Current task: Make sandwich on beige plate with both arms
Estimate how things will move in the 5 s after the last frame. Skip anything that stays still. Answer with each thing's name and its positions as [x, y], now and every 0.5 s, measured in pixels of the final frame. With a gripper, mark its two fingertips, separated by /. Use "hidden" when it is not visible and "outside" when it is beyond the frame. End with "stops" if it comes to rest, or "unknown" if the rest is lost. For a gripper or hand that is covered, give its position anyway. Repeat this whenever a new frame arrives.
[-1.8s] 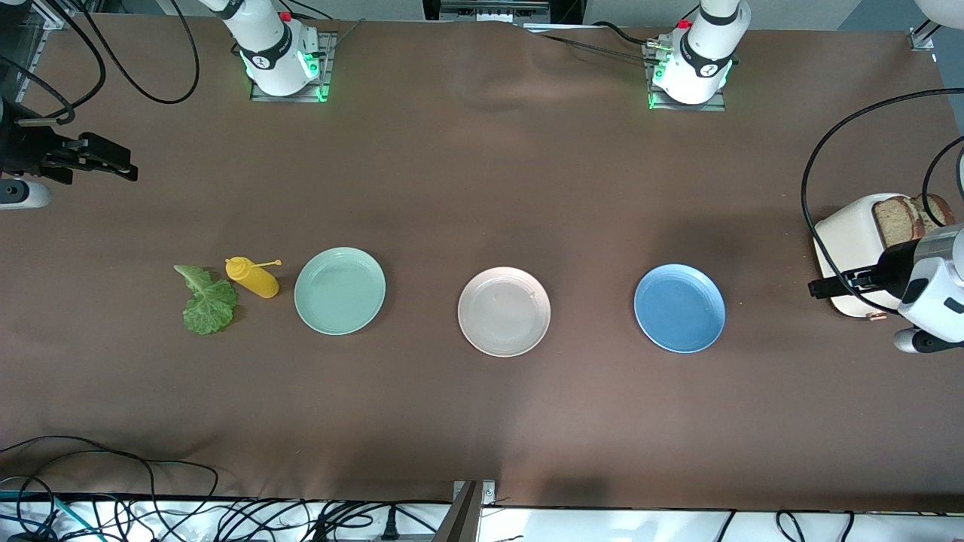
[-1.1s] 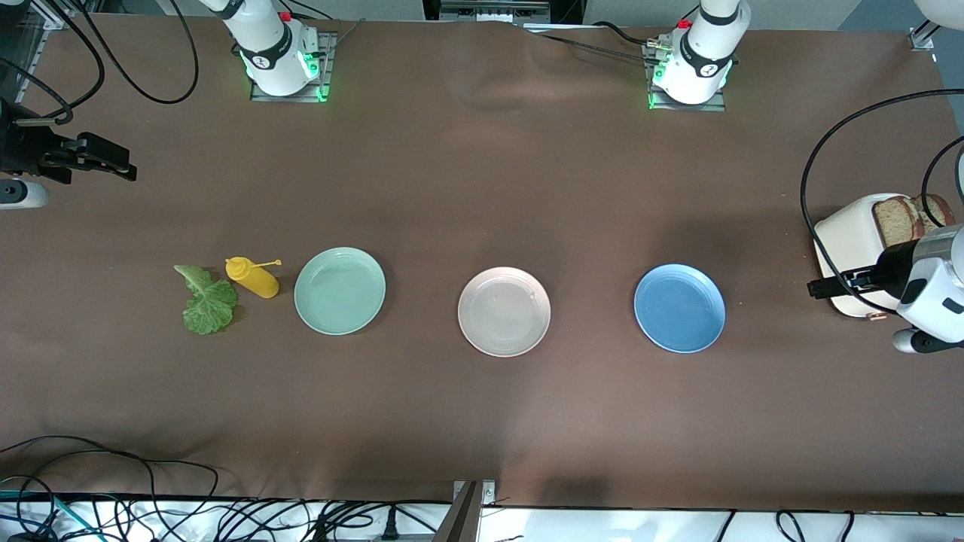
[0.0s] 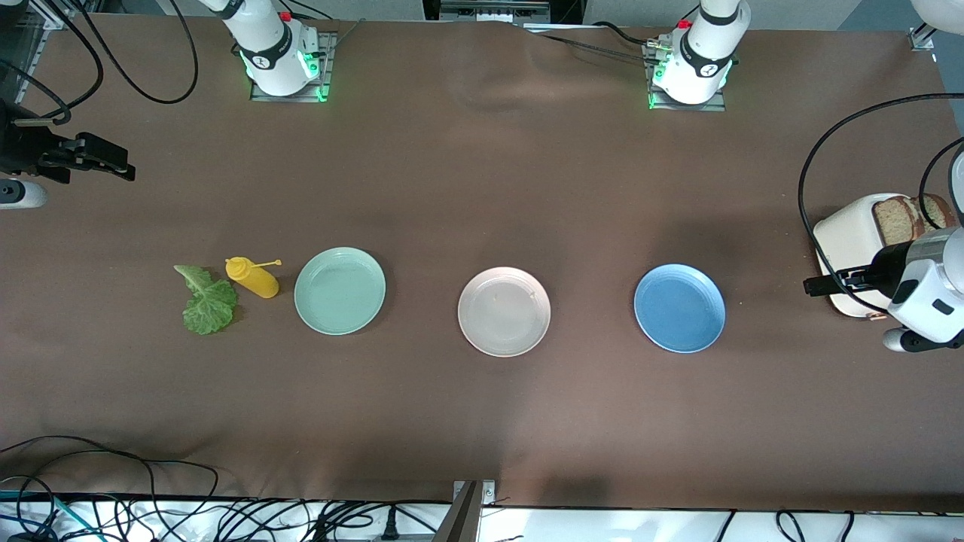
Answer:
robot's left gripper: [807, 286]/[860, 277] [807, 286]/[861, 277] [808, 286]/[862, 277] [814, 287]/[867, 276] [834, 287]/[887, 274] [901, 278]/[952, 261] [928, 268]/outside [887, 260]/[934, 244] [891, 244]/[938, 232] [879, 228]/[920, 217] [894, 217]/[918, 211]

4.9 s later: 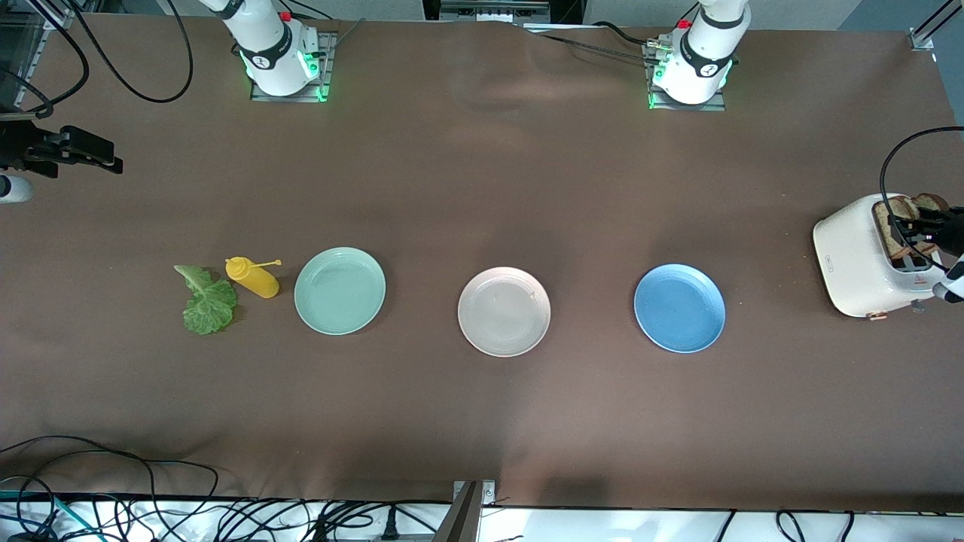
bread slice: [895, 229] [897, 231] [901, 234] [897, 240] [828, 252] [724, 277] [633, 312] [557, 317] [505, 314] [491, 306] [491, 309]
robot's left gripper: [890, 219]/[917, 212] [906, 214]/[913, 212] [915, 218]/[922, 216] [922, 213]/[928, 212] [833, 220]/[838, 219] [733, 251]/[737, 248] [635, 290]/[639, 288] [552, 292]/[555, 290] [502, 291]/[505, 289] [489, 284]/[492, 282] [489, 290]/[491, 287]

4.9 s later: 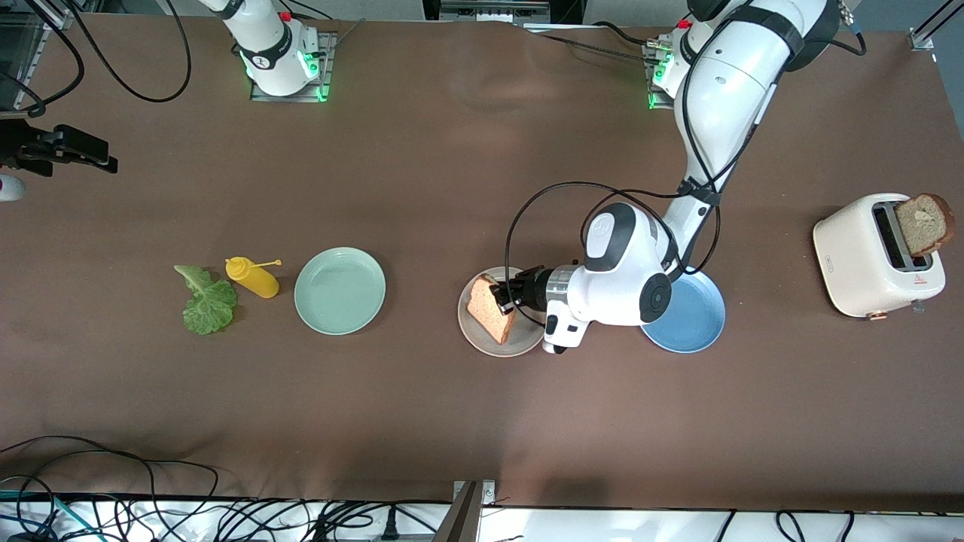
robot's left gripper: [490, 288]/[492, 286] [488, 291]/[490, 289] [490, 296]/[496, 291] [490, 304]/[518, 281] [501, 299]/[532, 277] [526, 299]/[559, 277] [603, 305]/[640, 283] [699, 306]/[742, 286] [780, 293]/[833, 279] [793, 278]/[848, 267] [804, 258]/[859, 248]
robot's right gripper: [53, 170]/[113, 167] [53, 170]/[113, 167] [53, 170]/[113, 167] [53, 170]/[113, 167] [53, 170]/[113, 167] [59, 171]/[119, 167] [59, 172]/[119, 168] [59, 176]/[119, 172] [59, 178]/[120, 174] [91, 187]/[147, 180] [144, 209]/[203, 197]

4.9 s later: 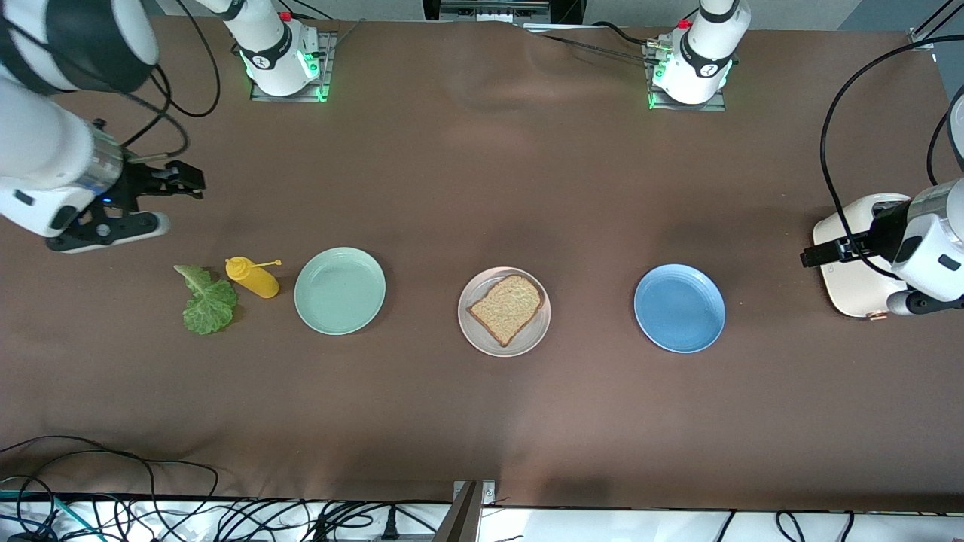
green lettuce leaf: [208, 301] [208, 301] [208, 301] [208, 301] [209, 300] [209, 298] [205, 289] [200, 279] [216, 269] [286, 263] [356, 258]
robot's left gripper: [803, 260]/[857, 249] [805, 257]/[859, 247] [807, 257]/[862, 247] [799, 256]/[856, 248] [794, 255]/[851, 248] [778, 253]/[836, 248] stops
robot's right gripper: [137, 205]/[196, 194] [116, 235]/[171, 219] [136, 278]/[180, 256] [171, 307]/[205, 282] [188, 312]/[218, 286] [199, 312]/[222, 287] [208, 302]/[212, 298] [203, 296]/[204, 295] [179, 266]/[180, 265] [195, 245]/[196, 244] [316, 236]/[317, 235]

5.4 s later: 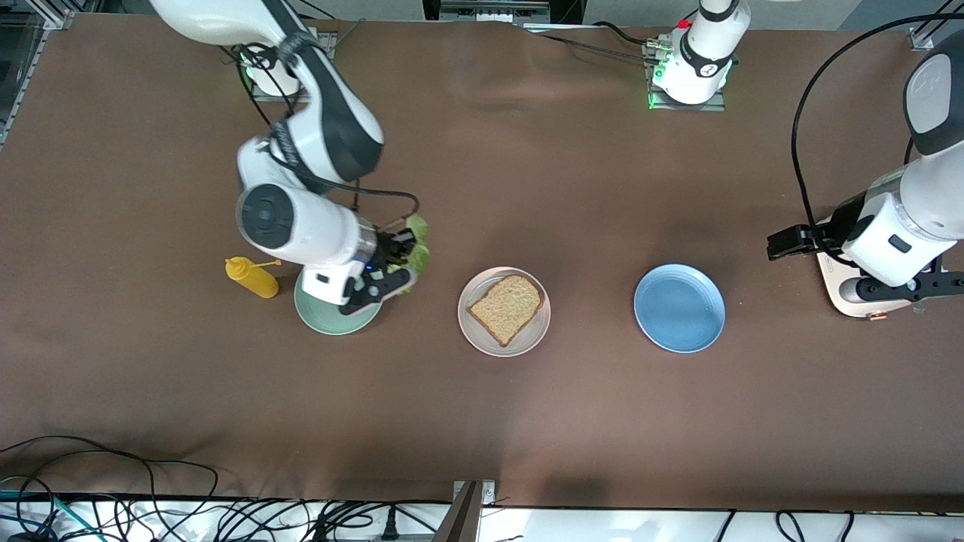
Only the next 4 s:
green lettuce leaf: [411, 253] [481, 263] [511, 271] [513, 277] [510, 284] [507, 288] stops
robot's left gripper: [771, 253]/[828, 249] [771, 253]/[829, 249] [773, 254]/[831, 249] [773, 254]/[831, 249] [774, 254]/[831, 249] [774, 254]/[832, 249] [775, 254]/[832, 249] [784, 255]/[841, 249] [825, 261]/[879, 249]
robot's right gripper: [399, 260]/[400, 260] [474, 270]/[475, 270] [505, 277]/[506, 276] [500, 285]/[501, 285] [495, 294]/[496, 294] [482, 297]/[508, 293] [464, 295]/[504, 289] [412, 294]/[455, 282] [340, 272]/[380, 248]

